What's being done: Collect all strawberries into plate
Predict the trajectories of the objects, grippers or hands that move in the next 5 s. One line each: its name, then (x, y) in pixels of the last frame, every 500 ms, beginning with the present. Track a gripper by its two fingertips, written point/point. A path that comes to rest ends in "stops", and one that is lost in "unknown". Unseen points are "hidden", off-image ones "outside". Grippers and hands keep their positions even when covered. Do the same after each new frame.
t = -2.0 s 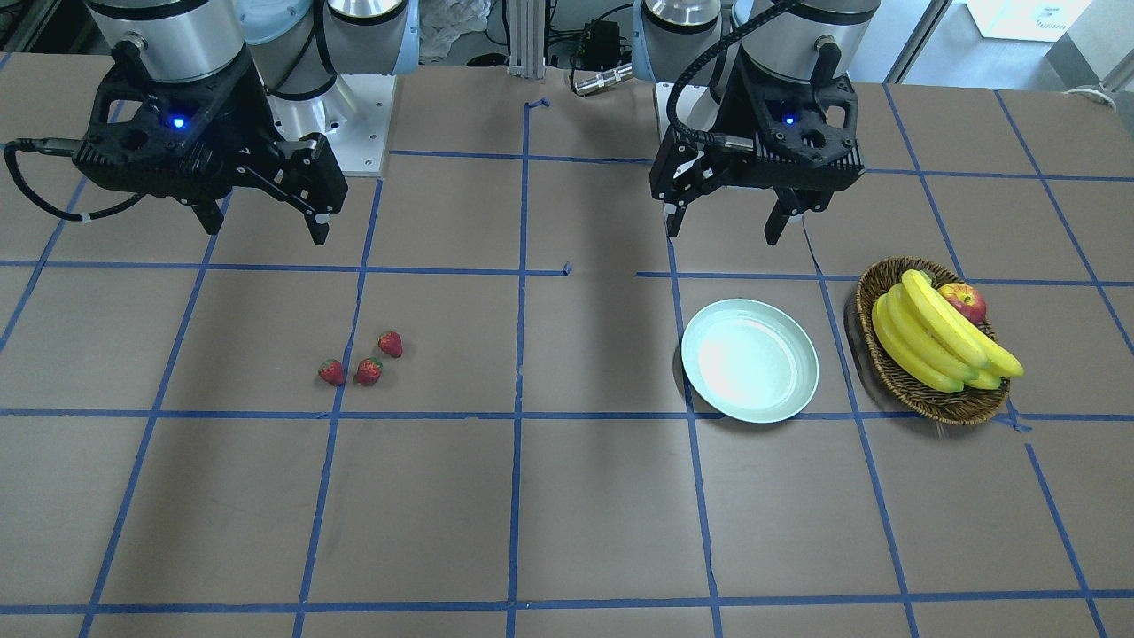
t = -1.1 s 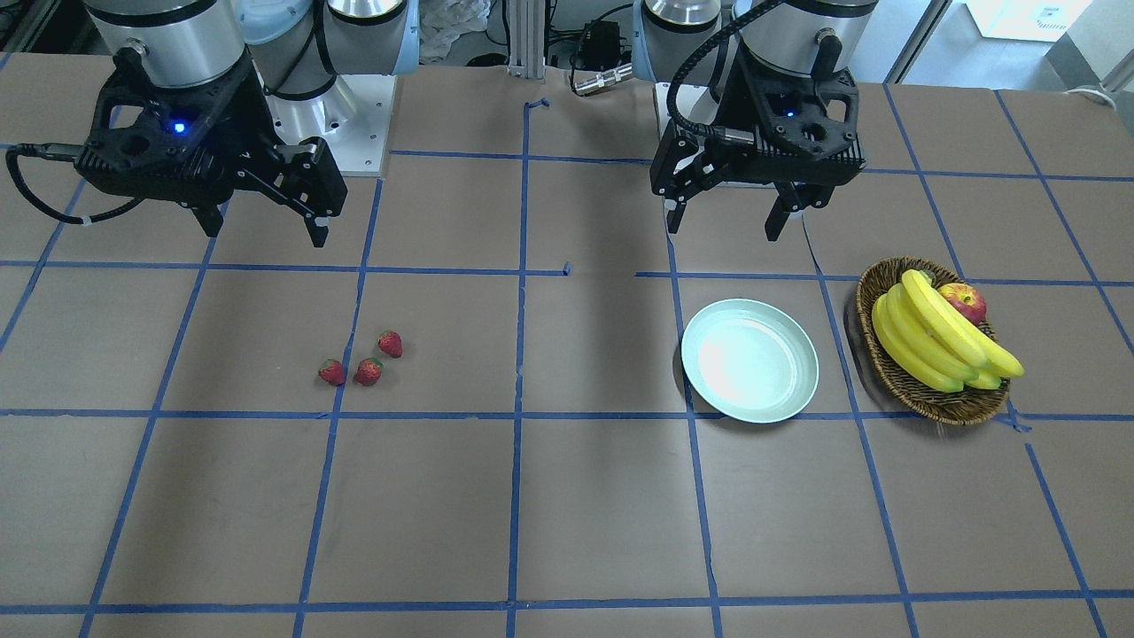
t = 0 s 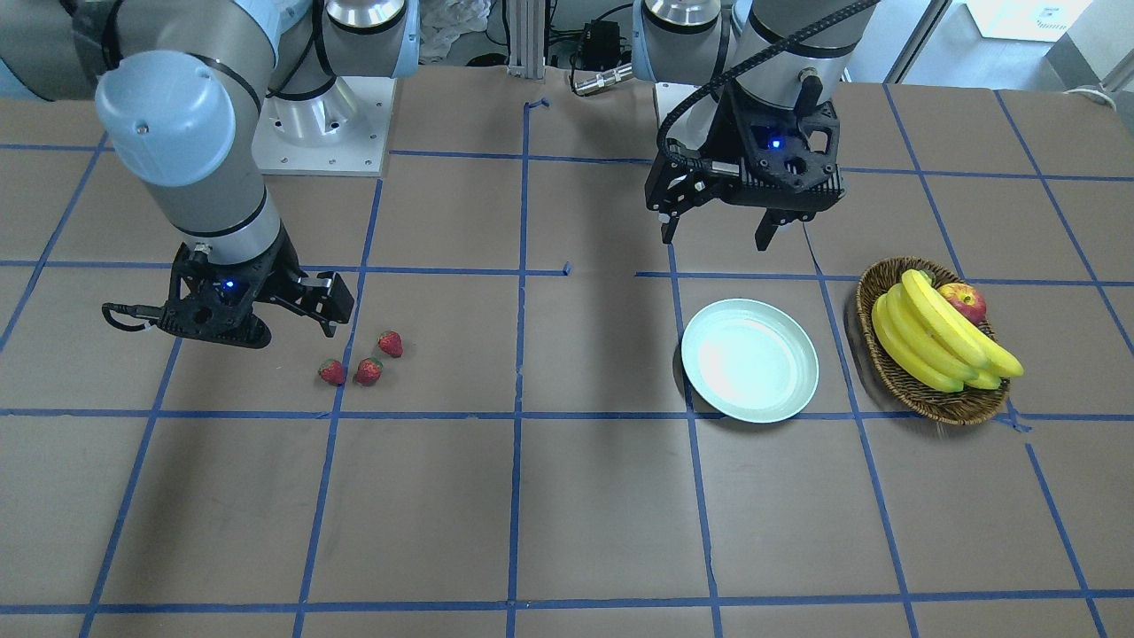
robot's right gripper: (329, 332)/(251, 320) (323, 358)/(255, 345) (344, 363)/(279, 358) (347, 373)/(290, 369) (348, 378)/(294, 375) (339, 380)/(311, 378) (335, 384)/(312, 382) (323, 402)/(299, 401) (434, 397)/(409, 396) (565, 387)/(541, 387) (589, 388)/(567, 389)

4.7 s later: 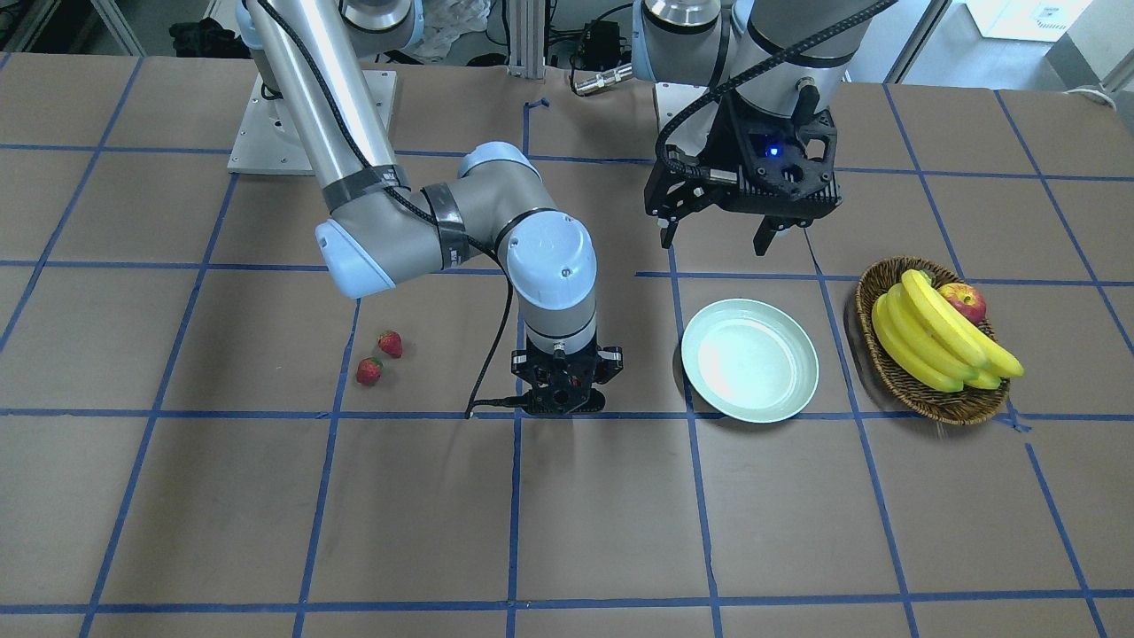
red strawberry: (369, 370) (369, 370) (369, 370) (369, 370) (369, 370) (369, 370) (368, 373) (369, 377) (441, 359) (513, 340) (552, 329)
robot's right gripper: (584, 389)/(561, 389) (590, 384)/(566, 384) (565, 357)/(500, 357) (440, 366)/(375, 362) (402, 364)/(339, 357) (394, 369)/(345, 363) (394, 375)/(348, 370) (381, 380)/(358, 377) (430, 385)/(406, 384) (553, 339)/(531, 341) (573, 327)/(552, 329)

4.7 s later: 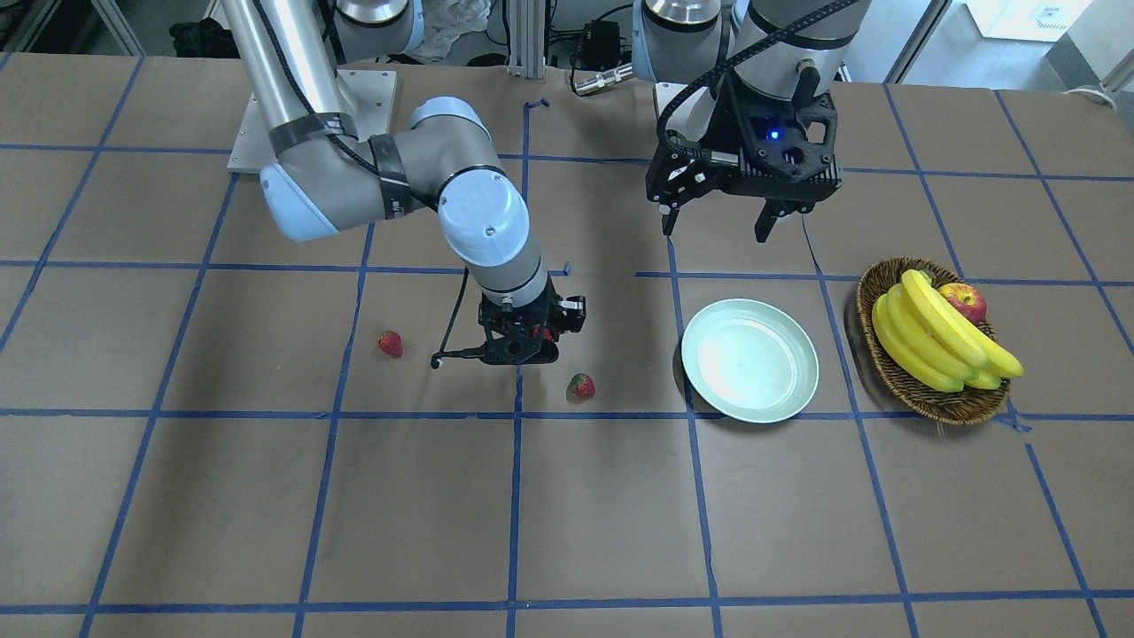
red strawberry: (390, 344) (390, 344) (390, 344) (390, 346) (391, 349) (393, 352) (397, 356) (401, 360) (441, 369) hidden hidden
robot's right gripper: (572, 331)/(550, 332) (579, 326)/(537, 328) (554, 340)/(494, 340) (473, 368)/(410, 364) (432, 350)/(370, 347) (428, 344)/(371, 341) (417, 344)/(381, 342) (415, 357)/(393, 356) (480, 376)/(458, 374) (600, 350)/(578, 349) (628, 342)/(607, 342)

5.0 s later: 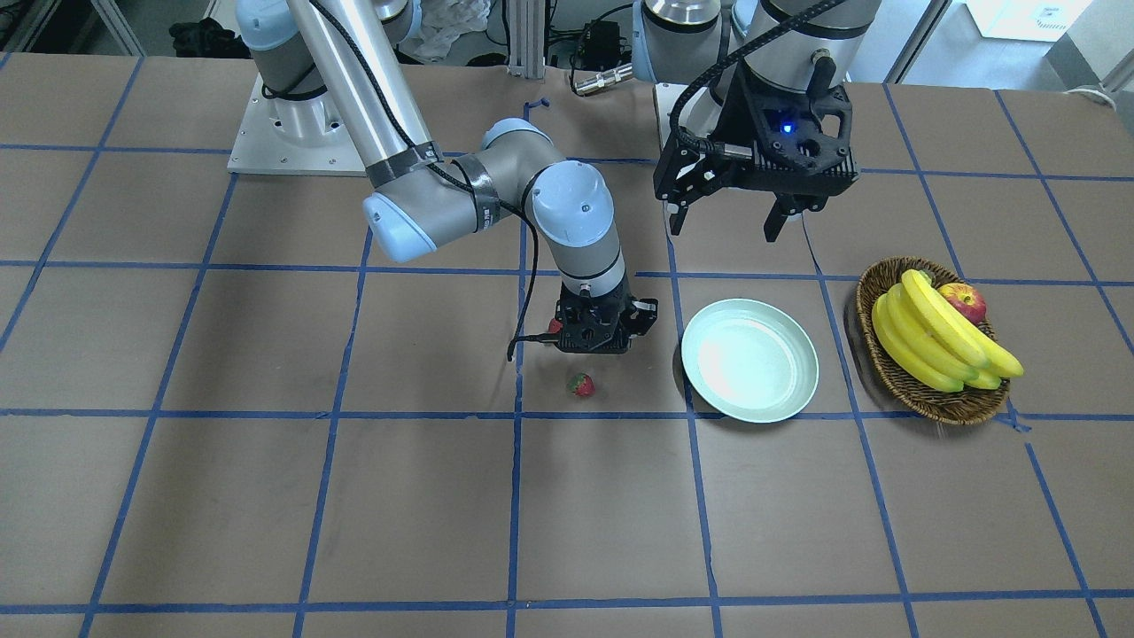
robot's right gripper: (628, 342)/(607, 342) (641, 338)/(590, 338) (572, 330)/(508, 322) (430, 281)/(355, 264) (327, 229)/(239, 206) (310, 238)/(215, 224) (319, 250)/(223, 239) (322, 244)/(225, 237) (348, 237)/(251, 245) (354, 241)/(260, 256) (346, 244)/(251, 248)

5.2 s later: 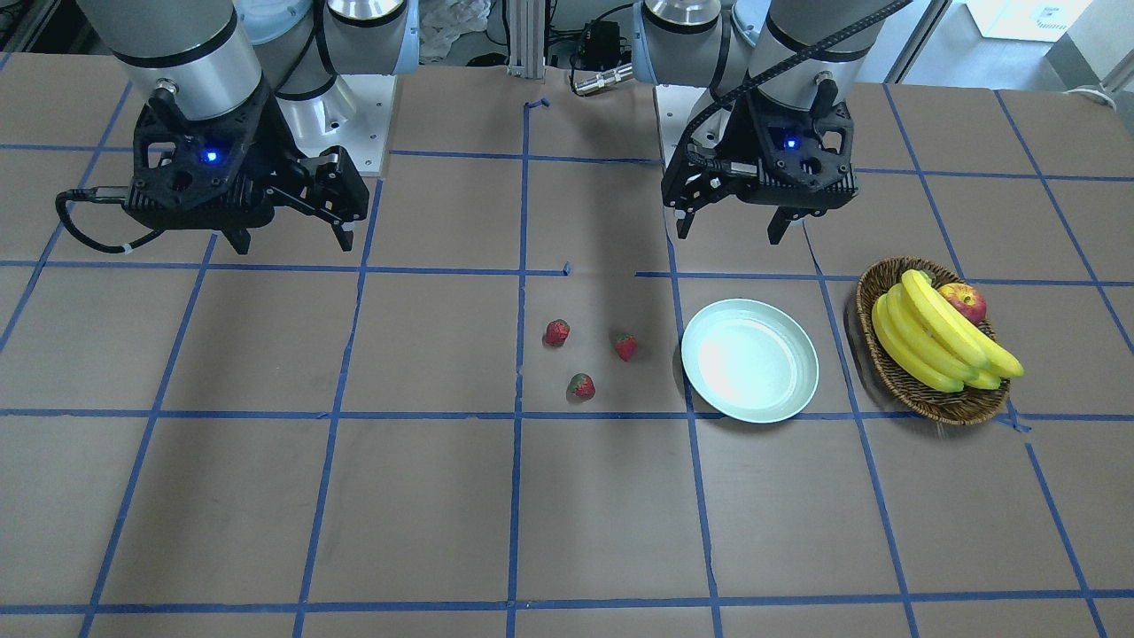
red strawberry: (624, 347) (624, 347) (624, 347) (624, 347) hidden hidden hidden hidden hidden hidden (730, 321)
robot's left gripper: (768, 238)/(685, 234) (767, 272)/(687, 272) (695, 316)/(628, 314) (658, 334)/(599, 331) (649, 344)/(599, 341) (636, 346)/(611, 345) (655, 354)/(633, 353) (720, 345)/(698, 344) (753, 350)/(728, 348) (743, 361)/(680, 361) (651, 390)/(587, 394)

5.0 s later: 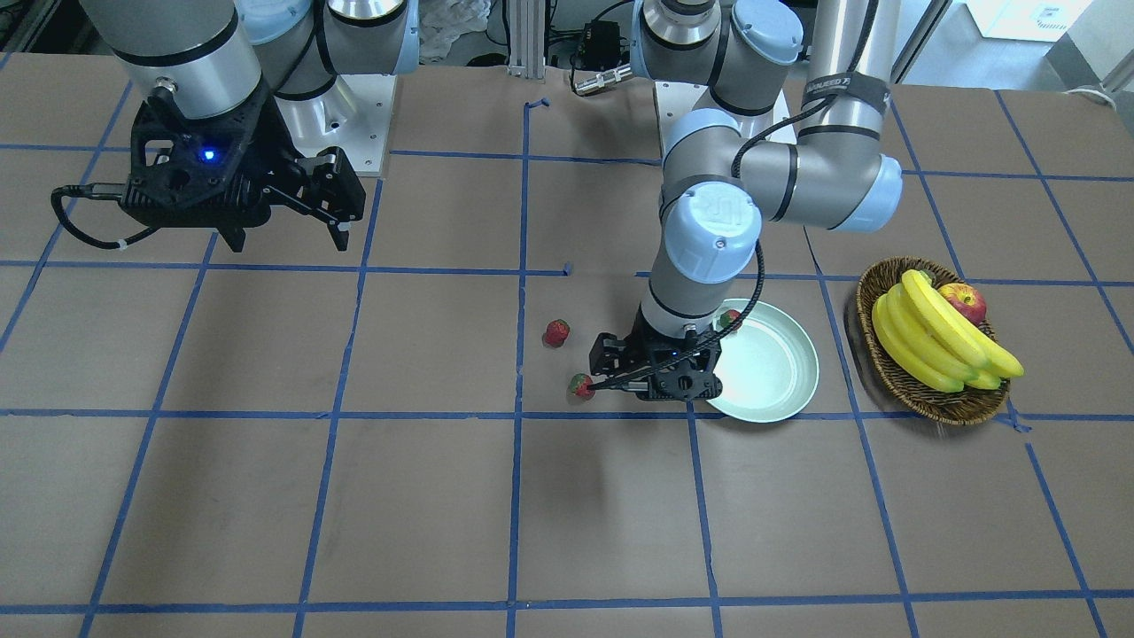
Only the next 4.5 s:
red strawberry: (581, 385) (581, 387) (595, 385) (617, 380) (644, 373) (680, 359) (715, 346) (730, 340) stops
robot's left gripper: (648, 391)/(584, 396) (607, 401)/(549, 407) (600, 393)/(562, 397) (601, 386)/(578, 389) (688, 371)/(664, 373) (737, 349)/(713, 351) (719, 350)/(660, 358) (619, 336)/(557, 345) (586, 334)/(531, 341) (579, 337)/(533, 343)

